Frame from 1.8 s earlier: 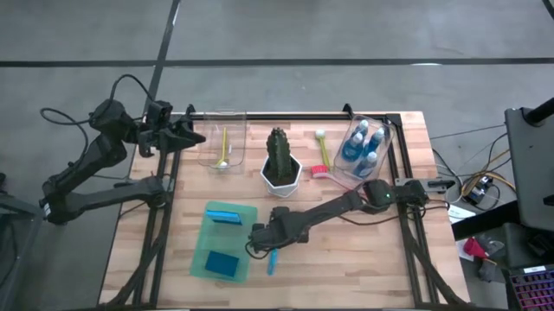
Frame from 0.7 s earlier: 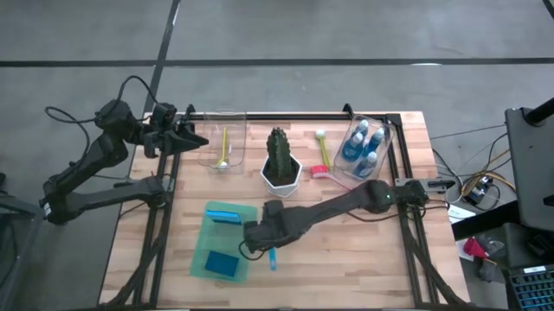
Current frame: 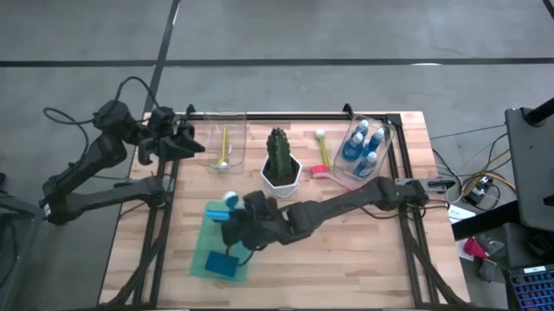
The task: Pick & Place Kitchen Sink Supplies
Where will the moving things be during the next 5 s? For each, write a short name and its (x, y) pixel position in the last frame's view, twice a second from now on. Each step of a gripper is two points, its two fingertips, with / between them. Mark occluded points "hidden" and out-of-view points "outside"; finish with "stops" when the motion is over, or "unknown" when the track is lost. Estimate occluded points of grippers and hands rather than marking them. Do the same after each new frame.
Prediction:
blue dish brush: (234, 219) (226, 182) (220, 155) (219, 146) (219, 138) (221, 133) (221, 128) (221, 112) (223, 90) (209, 112) (213, 132)
robot's left gripper: (204, 150)/(194, 154) (192, 162)/(180, 167) (195, 156)/(185, 163) (205, 151)/(200, 158) (212, 152)/(208, 158) (218, 150)/(216, 156) (219, 147)/(218, 151) (217, 146)/(217, 147) (218, 120)/(218, 121) (204, 132)/(205, 132) (210, 149)/(211, 148)
robot's right gripper: (231, 211)/(233, 210) (224, 173)/(226, 172) (222, 143)/(225, 142) (223, 131)/(225, 131) (223, 125)/(225, 125) (225, 117)/(227, 117) (225, 117)/(227, 117) (216, 119)/(221, 117) (244, 117)/(251, 109) (309, 117)/(312, 111) (313, 123)/(315, 119)

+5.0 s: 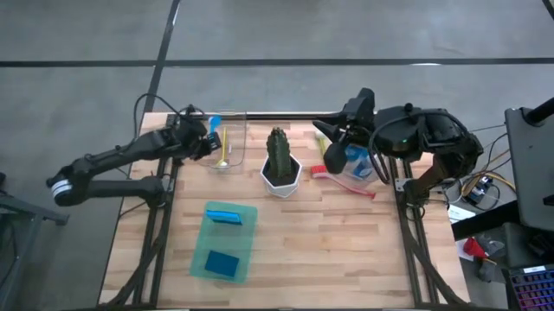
blue dish brush: (213, 132) (221, 140) (227, 143) stops
robot's left gripper: (210, 149)/(211, 148) (216, 152)/(218, 151) (218, 151)/(220, 150) (223, 143)/(227, 140) (223, 118)/(226, 117) (220, 110)/(222, 110) (222, 113)/(223, 114) stops
robot's right gripper: (313, 123)/(315, 119) (316, 122)/(319, 118) (317, 122)/(319, 119) (315, 130)/(317, 126) (321, 142)/(323, 139) (327, 187)/(329, 184) (324, 194)/(329, 184) (320, 188)/(323, 179) (320, 181)/(324, 173) (317, 180)/(320, 173) (317, 186)/(319, 180)

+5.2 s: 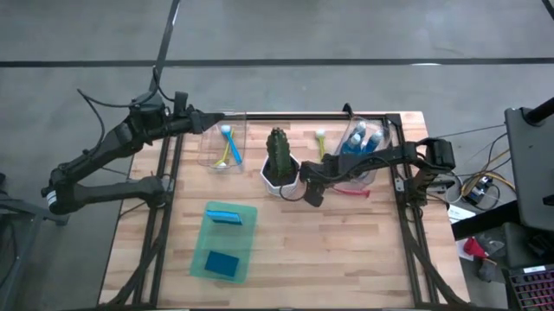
red dish brush: (334, 187) (332, 187) (332, 187) (332, 187) (332, 187) (332, 188) (331, 190) (326, 197) (301, 204) (270, 182) (245, 149)
robot's left gripper: (222, 115)/(224, 115) (222, 115)/(224, 115) (223, 116)/(224, 116) (223, 116)/(225, 116) (223, 116)/(225, 116) (223, 116)/(225, 117) (223, 117)/(224, 117) (223, 117)/(225, 118) (224, 119)/(225, 120) (221, 126)/(218, 129) (219, 126)/(212, 135)
robot's right gripper: (312, 187)/(314, 183) (309, 185)/(309, 185) (317, 201)/(317, 201) (318, 199)/(321, 191) (316, 197)/(318, 188) (316, 190)/(319, 182) (314, 189)/(314, 187) (314, 193)/(314, 191) (291, 211)/(291, 208) (258, 180)/(258, 177) (244, 122)/(245, 120)

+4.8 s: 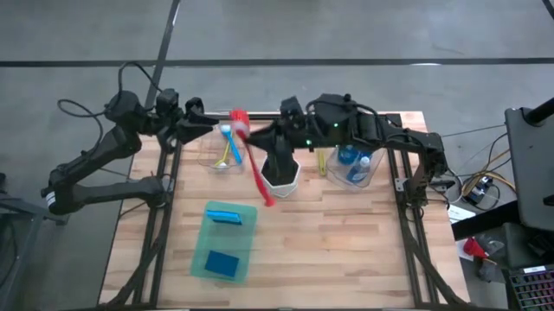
red dish brush: (250, 155) (236, 140) (225, 127) (223, 123) (224, 121) (226, 122) (233, 131) (237, 136) stops
robot's left gripper: (217, 122)/(213, 128) (225, 125)/(218, 132) (226, 124)/(220, 130) (228, 125)/(224, 128) (227, 124)/(226, 124) (225, 123)/(226, 123) (214, 126)/(215, 126) (215, 130)/(216, 130) (224, 125)/(225, 126) (221, 117)/(225, 118) (221, 117)/(225, 118)
robot's right gripper: (247, 143)/(247, 140) (235, 111)/(236, 109) (223, 109)/(224, 107) (224, 103)/(225, 102) (225, 97)/(229, 93) (235, 84)/(240, 74) (234, 88)/(239, 78) (240, 83)/(244, 74) (268, 64)/(274, 59) (300, 78)/(309, 75) (306, 100)/(314, 99)

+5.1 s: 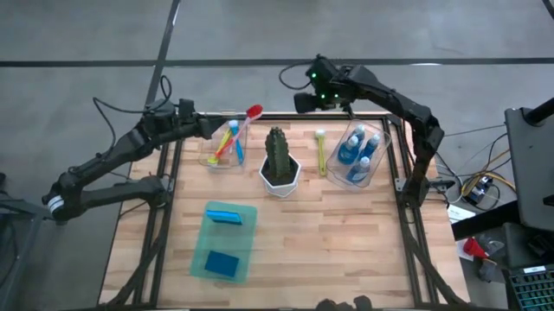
lime-green dish brush: (321, 150) (321, 150) (321, 150) (321, 150) (320, 151) (313, 139) (297, 107) (271, 90) (244, 87) (235, 95) (234, 97)
robot's left gripper: (221, 117)/(225, 119) (220, 117)/(224, 118) (220, 117)/(224, 119) (220, 118)/(224, 119) (220, 118)/(224, 119) (220, 118)/(224, 119) (221, 119)/(224, 120) (221, 121)/(224, 122) (208, 113)/(209, 116) (214, 117)/(217, 121) (225, 119)/(227, 123)
robot's right gripper: (306, 108)/(314, 107) (318, 133)/(325, 131) (316, 140)/(322, 139) (315, 147)/(323, 145) (316, 147)/(322, 146) (313, 140)/(315, 140) (296, 109)/(298, 109) (270, 69)/(272, 69) (245, 81)/(247, 81) (233, 90)/(234, 90) (233, 90)/(235, 90)

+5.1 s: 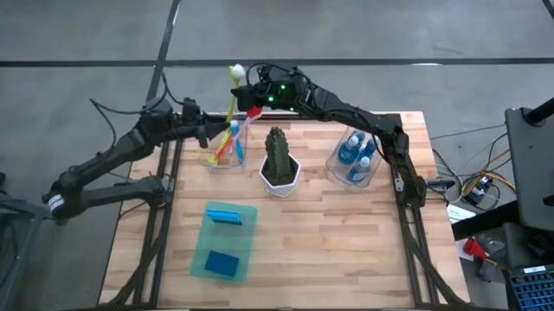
lime-green dish brush: (234, 97) (234, 97) (223, 103) (220, 116) (223, 131) (227, 146) stops
robot's left gripper: (226, 119)/(229, 124) (230, 121)/(231, 122) (222, 122)/(222, 122) (215, 144)/(215, 144) (217, 152)/(218, 152) (222, 144)/(225, 145) (214, 134)/(214, 134) (184, 129)/(184, 129) (185, 143)/(185, 143) (197, 155)/(197, 155) (206, 159)/(206, 159)
robot's right gripper: (233, 91)/(235, 90) (233, 91)/(235, 91) (230, 89)/(235, 86) (228, 86)/(233, 82) (227, 90)/(231, 86) (232, 98)/(234, 95) (254, 115)/(254, 114) (278, 117)/(278, 117) (319, 137)/(319, 137) (339, 166)/(339, 166) (346, 175)/(346, 175)

